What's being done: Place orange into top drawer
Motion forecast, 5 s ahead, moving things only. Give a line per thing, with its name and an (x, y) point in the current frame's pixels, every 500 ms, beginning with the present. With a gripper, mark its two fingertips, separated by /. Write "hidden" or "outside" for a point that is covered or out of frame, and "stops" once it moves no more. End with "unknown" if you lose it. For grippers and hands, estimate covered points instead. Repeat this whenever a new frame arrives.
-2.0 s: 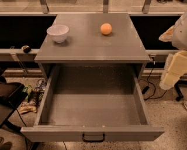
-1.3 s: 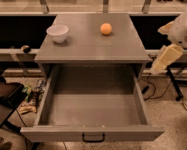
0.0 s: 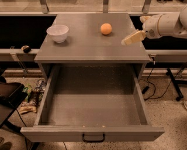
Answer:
orange: (106, 29) (106, 29) (106, 29) (106, 29) (105, 29) (105, 29) (105, 29) (109, 20) (114, 12) (118, 8) (129, 25)
robot gripper with yellow fingers: (123, 43)/(141, 19) (112, 41)/(129, 22) (103, 38)/(120, 22) (98, 35)/(114, 21) (98, 33)/(110, 24) (99, 32)/(107, 25) (100, 32)/(107, 25) (103, 24)/(111, 16) (106, 16)/(116, 8) (110, 13)/(121, 4) (120, 32)/(131, 19)

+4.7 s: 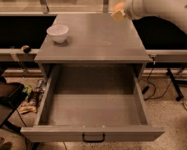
orange: (120, 10) (133, 30) (144, 44) (134, 57) (124, 69) (113, 83) (98, 97) (95, 102) (95, 102) (95, 103) (96, 104)
robot gripper with yellow fingers: (112, 16)/(123, 6) (123, 36)/(135, 24) (133, 49)/(146, 37) (124, 62)/(136, 50) (116, 74)/(126, 62) (105, 88)/(115, 75) (92, 103)/(100, 90) (89, 108)/(96, 95) (89, 109)/(97, 95) (88, 110)/(96, 94) (86, 114)/(95, 90)

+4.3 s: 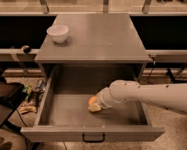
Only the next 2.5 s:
orange: (95, 102) (96, 104) (97, 105) (97, 106) stops
robot gripper with yellow fingers: (89, 109)/(97, 95) (86, 113)/(95, 92) (84, 117)/(94, 88) (79, 119)/(89, 83) (70, 110)/(80, 68) (81, 86)/(96, 44)

